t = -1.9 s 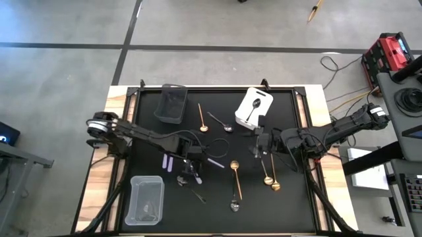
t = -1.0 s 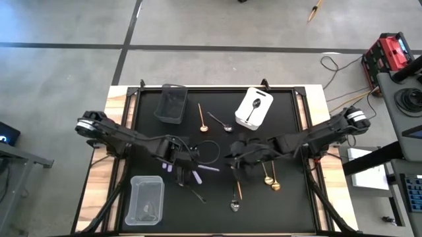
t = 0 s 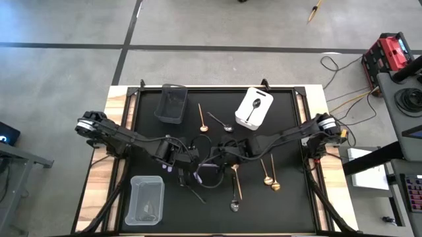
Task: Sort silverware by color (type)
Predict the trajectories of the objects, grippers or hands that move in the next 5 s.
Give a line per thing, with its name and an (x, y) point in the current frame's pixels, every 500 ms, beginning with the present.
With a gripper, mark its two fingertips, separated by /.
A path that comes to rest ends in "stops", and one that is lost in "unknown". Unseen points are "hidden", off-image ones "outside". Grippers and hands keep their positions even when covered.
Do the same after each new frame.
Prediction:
purple-handled spoon: (202, 165) (202, 164) (202, 163) (202, 159) (205, 149) (210, 147) (207, 150) (206, 151) (200, 150) (184, 161) (164, 179)
left gripper: (196, 166)/(196, 163) (196, 166)/(196, 163) (195, 167)/(196, 160) (191, 168)/(194, 153) (185, 165)/(186, 148) (192, 156)/(193, 143) (200, 157)/(198, 145) (203, 155)/(202, 148) (202, 153)/(201, 149) (187, 164)/(187, 162) (164, 186)/(166, 184)
right gripper: (210, 159)/(210, 172) (209, 161)/(209, 169) (209, 163)/(209, 165) (211, 158)/(210, 161) (218, 150)/(218, 154) (216, 149)/(215, 152) (210, 150)/(209, 152) (208, 150)/(208, 154) (209, 146)/(209, 156) (212, 140)/(211, 153) (216, 133)/(213, 148)

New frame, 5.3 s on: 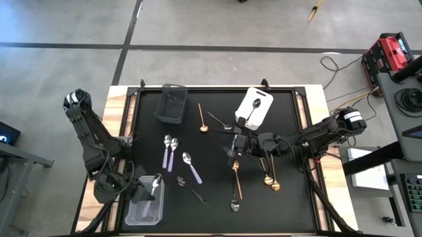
purple-handled spoon: (152, 190) (151, 192) (150, 194) (148, 196) (148, 198) (148, 201) (151, 202) stops
left gripper: (151, 199)/(154, 197) (149, 200)/(152, 199) (148, 201)/(151, 200) (146, 202)/(150, 202) (146, 203)/(149, 203) (145, 204)/(151, 204) (143, 206)/(152, 201) (141, 205)/(154, 194) (141, 194)/(154, 178) (152, 173)/(158, 159) (173, 151)/(174, 140)

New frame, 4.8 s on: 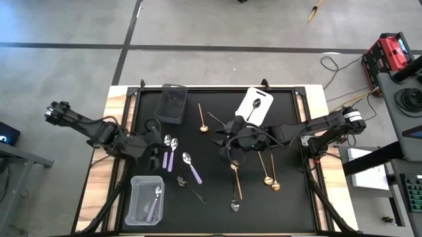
left gripper: (163, 160)/(164, 145) (175, 146)/(176, 139) (178, 144)/(180, 139) stops
right gripper: (214, 131)/(211, 141) (222, 141)/(219, 152) (231, 157)/(226, 170) (237, 168)/(229, 178) (241, 174)/(231, 181) (241, 176)/(232, 181) (241, 176)/(233, 181) (240, 177)/(234, 180) (241, 177)/(236, 180) (242, 178)/(238, 180) (241, 174)/(239, 176)

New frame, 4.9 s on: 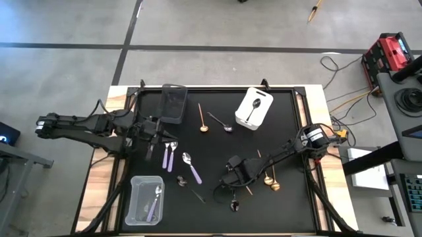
gold spoon: (241, 178) (237, 160) (228, 144) (217, 144) (212, 137) (211, 136) (207, 134) (202, 130) (185, 111) (173, 99) (172, 101)
left gripper: (177, 141)/(177, 138) (183, 142)/(184, 139) (193, 142)/(194, 136) (206, 140)/(205, 130) (210, 139)/(208, 129) (210, 136)/(209, 131) (208, 133)/(208, 130) (206, 130)/(205, 128) (191, 114)/(190, 111) (181, 97)/(182, 95) (176, 97)/(178, 95)
right gripper: (242, 177)/(239, 179) (238, 159)/(235, 161) (228, 141)/(225, 144) (216, 141)/(214, 144) (212, 135)/(210, 138) (210, 134)/(208, 137) (210, 133)/(206, 138) (210, 132)/(203, 139) (215, 128)/(208, 137) (214, 113)/(213, 125) (216, 105)/(218, 119)

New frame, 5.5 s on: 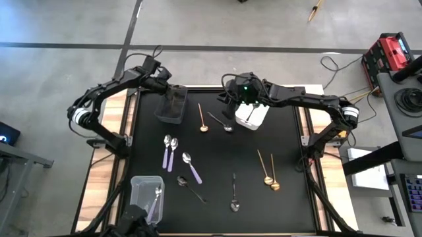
left gripper: (171, 97)/(174, 95) (170, 98)/(173, 97) (170, 98)/(173, 97) (170, 98)/(173, 97) (170, 98)/(173, 97) (170, 98)/(173, 97) (170, 99)/(174, 96) (169, 100)/(175, 95) (167, 101)/(177, 94) (169, 104)/(179, 98) (180, 114)/(183, 106)
right gripper: (218, 97)/(222, 113) (218, 97)/(222, 113) (218, 97)/(222, 113) (218, 97)/(222, 113) (218, 97)/(222, 113) (218, 97)/(222, 113) (218, 98)/(222, 113) (218, 98)/(222, 113) (218, 98)/(222, 113) (218, 106)/(222, 119) (216, 120)/(219, 133)

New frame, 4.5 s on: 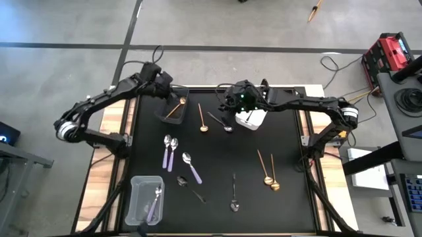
left gripper: (169, 104)/(179, 98) (180, 114)/(183, 106) (186, 125)/(187, 121) (188, 132)/(189, 128) (187, 133)/(188, 129) (182, 136)/(183, 132) (178, 141)/(179, 136) stops
right gripper: (218, 106)/(222, 119) (216, 120)/(219, 133) (220, 134)/(222, 147) (220, 142)/(222, 156) (212, 147)/(214, 161) (201, 154)/(205, 166) (197, 160)/(198, 172) (197, 166)/(192, 176) (198, 168)/(190, 176) stops

